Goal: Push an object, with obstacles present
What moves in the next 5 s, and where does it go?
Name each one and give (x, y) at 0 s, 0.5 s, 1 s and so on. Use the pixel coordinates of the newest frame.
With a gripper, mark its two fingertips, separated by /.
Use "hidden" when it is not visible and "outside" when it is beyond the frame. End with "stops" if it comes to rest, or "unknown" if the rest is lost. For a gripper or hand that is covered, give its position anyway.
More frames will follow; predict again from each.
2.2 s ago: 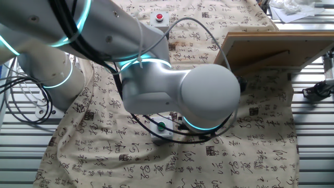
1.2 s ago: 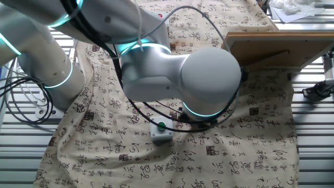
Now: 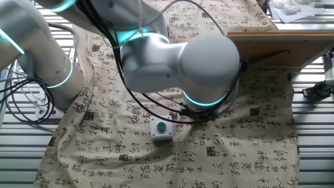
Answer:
gripper: (198, 116)/(198, 116) (199, 119)/(199, 119) (198, 114)/(198, 114) (197, 109)/(197, 109) (196, 105)/(196, 105) (196, 103)/(196, 103) (197, 99)/(197, 99) (201, 94)/(201, 94) (202, 100)/(202, 100) (200, 106)/(200, 106) (197, 105)/(197, 105)

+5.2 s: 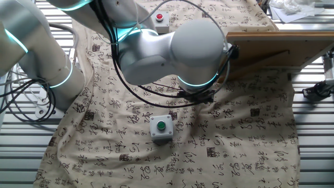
gripper: (195, 101)/(195, 101) (194, 97)/(194, 97) (192, 94)/(192, 94) (191, 92)/(191, 92) (193, 92)/(193, 92) (193, 90)/(193, 90) (195, 88)/(195, 88) (195, 88)/(195, 88) (196, 90)/(196, 90) (194, 88)/(194, 88) (194, 88)/(194, 88)

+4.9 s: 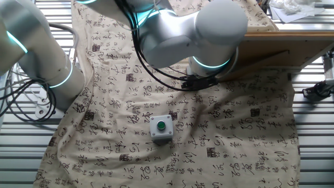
wooden block: (192, 69) (192, 69) (192, 69) (191, 67) (191, 64) (191, 61) (192, 58) (192, 56) (193, 55) stops
gripper: (194, 88)/(194, 88) (194, 88)/(194, 88) (194, 86)/(194, 86) (192, 84)/(192, 84) (190, 81)/(190, 81) (187, 75)/(187, 75) (186, 71)/(186, 71) (185, 67)/(185, 67) (184, 61)/(184, 61) (185, 64)/(185, 64) (183, 59)/(183, 59)

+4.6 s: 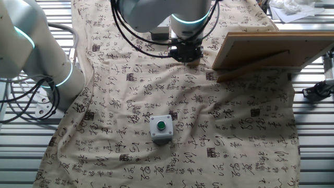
wooden block: (193, 55) (195, 53) (197, 51) (199, 49) (201, 48) (205, 47) (211, 46) (217, 45) (221, 44) stops
gripper: (184, 63)/(184, 63) (183, 57)/(183, 57) (185, 54)/(185, 54) (185, 50)/(185, 50) (188, 49)/(188, 49) (191, 47)/(191, 47) (197, 44)/(197, 44) (204, 42)/(204, 42) (206, 45)/(206, 45) stops

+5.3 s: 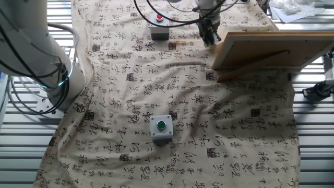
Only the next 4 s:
wooden block: (222, 42) (224, 40) (229, 38) (234, 36) (241, 35) (245, 34) stops
gripper: (207, 45)/(207, 45) (207, 45)/(207, 45) (211, 42)/(211, 42) (217, 38)/(217, 38) (224, 37)/(224, 37) (230, 35)/(230, 35) (232, 35)/(232, 35) (225, 35)/(225, 35) (208, 37)/(208, 37)

